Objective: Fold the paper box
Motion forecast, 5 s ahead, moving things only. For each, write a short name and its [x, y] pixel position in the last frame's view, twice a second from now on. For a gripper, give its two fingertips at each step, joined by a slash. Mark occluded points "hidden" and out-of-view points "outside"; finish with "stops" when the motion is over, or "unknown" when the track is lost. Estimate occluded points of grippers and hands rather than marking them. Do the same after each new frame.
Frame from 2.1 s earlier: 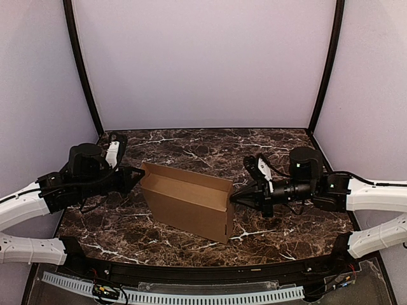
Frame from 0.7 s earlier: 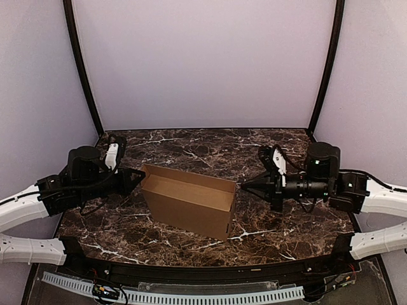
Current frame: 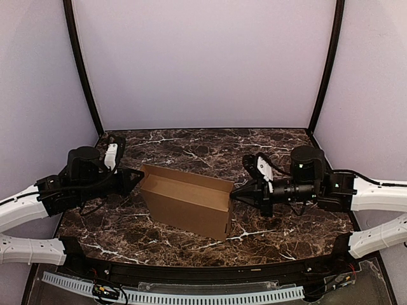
brown cardboard box: [188, 203] [188, 203] [190, 205] [191, 205] [191, 206] [191, 208] [191, 210] [194, 204] [196, 198] [198, 196] [198, 196]
robot's left gripper: [144, 176]/[144, 176] [143, 178]/[143, 178] [146, 183]/[146, 183] [146, 184]/[146, 184] [146, 184]/[146, 184] [146, 184]/[146, 184] [147, 184]/[147, 184] [147, 186]/[147, 186] [145, 186]/[145, 186] [149, 187]/[149, 187] [151, 188]/[151, 188]
robot's right gripper: [230, 196]/[230, 196] [229, 206]/[229, 206] [234, 212]/[234, 212] [235, 189]/[235, 189] [234, 175]/[234, 175] [229, 186]/[229, 186] [229, 194]/[229, 194] [250, 185]/[260, 172] [237, 182]/[246, 173] [232, 169]/[241, 164] [238, 172]/[242, 170]

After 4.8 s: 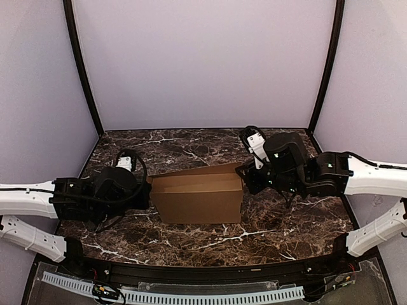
robot's right gripper: [237, 169]/[242, 166] [236, 177]/[242, 174] [237, 184]/[242, 181] [242, 182]/[242, 182] [240, 182]/[241, 182] [237, 181]/[242, 179] [238, 180]/[240, 179] [240, 182]/[240, 182] [238, 184]/[238, 184] [236, 185]/[236, 185] [237, 192]/[237, 192]

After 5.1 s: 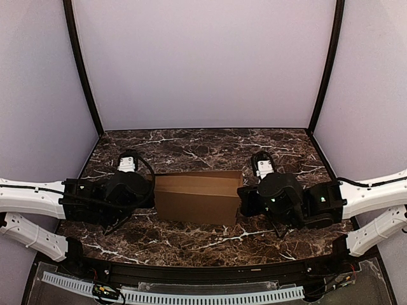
brown cardboard box: [198, 197] [193, 204] [188, 210] [183, 214] [177, 216] [174, 216] [172, 215] [172, 215] [172, 215] [171, 216] [169, 217]
robot's left gripper: [150, 185]/[153, 185] [139, 191]/[156, 195] [129, 155]/[138, 159] [161, 178]/[161, 178] [176, 183]/[177, 185] [178, 186]/[179, 186] stops
robot's right gripper: [237, 192]/[237, 192] [235, 192]/[235, 192] [231, 190]/[231, 190] [223, 188]/[223, 188] [211, 184]/[211, 184] [208, 184]/[208, 184] [202, 182]/[204, 181] [202, 183]/[206, 178] [202, 179]/[205, 176] [201, 177]/[201, 177] [200, 179]/[200, 179]

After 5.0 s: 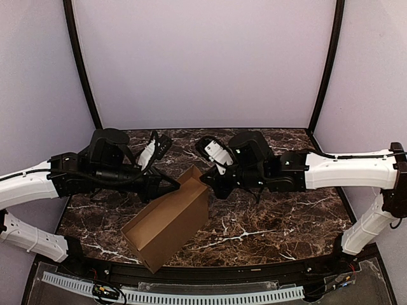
robot's left gripper: [179, 185]/[179, 185] [179, 185]/[179, 185] [181, 185]/[181, 185] [184, 186]/[184, 186] [188, 188]/[188, 188] [191, 194]/[191, 194] [193, 196]/[193, 196] [195, 201]/[195, 201] [195, 206]/[195, 206] stops
robot's right gripper: [200, 179]/[200, 179] [202, 179]/[202, 179] [202, 180]/[202, 180] [206, 183]/[206, 183] [206, 185]/[206, 185] [208, 187]/[208, 187] [209, 188]/[209, 188] [211, 192]/[211, 192] [213, 211]/[221, 201] [213, 166]/[214, 165] [205, 189]/[205, 189]

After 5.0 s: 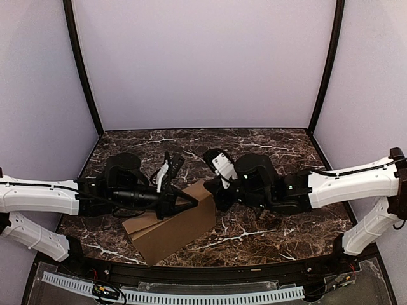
brown cardboard box: [172, 222] [170, 221] [168, 221] [164, 216] [163, 213] [164, 213] [176, 210] [197, 203] [211, 198] [215, 199] [216, 200]
robot's left gripper: [197, 206]/[197, 206] [197, 207]/[197, 207] [196, 206]/[196, 206] [173, 204]/[173, 204] [123, 200]/[123, 200] [120, 205]/[120, 205] [137, 205]/[137, 205] [176, 202]/[176, 202] [193, 195]/[193, 195] [201, 192]/[201, 192] [213, 193]/[213, 193]
robot's right gripper: [205, 188]/[205, 188] [206, 183]/[206, 183] [195, 188]/[195, 188] [192, 191]/[192, 191] [192, 189]/[192, 189] [192, 189]/[192, 189] [199, 184]/[199, 184] [224, 167]/[224, 167] [232, 161]/[232, 161] stops

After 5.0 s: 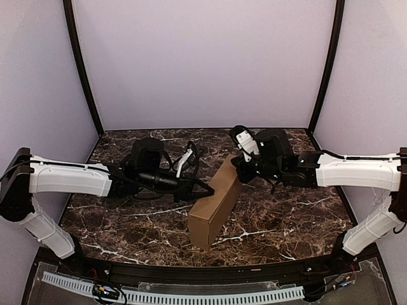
brown cardboard box: [216, 200] [218, 200] [220, 200] [221, 200] [221, 200] [220, 200] [221, 200] [225, 200] [222, 200] [199, 200] [167, 202]
robot's left gripper: [213, 193]/[213, 193] [215, 194]/[215, 194] [216, 192]/[216, 192] [216, 193]/[216, 193] [217, 192]/[217, 192] [217, 190]/[217, 190] [209, 182]/[209, 182] [200, 177]/[200, 177] [210, 195]/[210, 195] [209, 187]/[209, 187] [203, 188]/[203, 188]
robot's right gripper: [232, 163]/[232, 163] [234, 169]/[234, 169] [222, 200]/[222, 200] [206, 208]/[206, 208] [203, 231]/[203, 231] [222, 186]/[222, 186] [255, 196]/[255, 196] [253, 218]/[253, 218] [241, 218]/[241, 218] [205, 199]/[205, 199] [227, 201]/[227, 201]

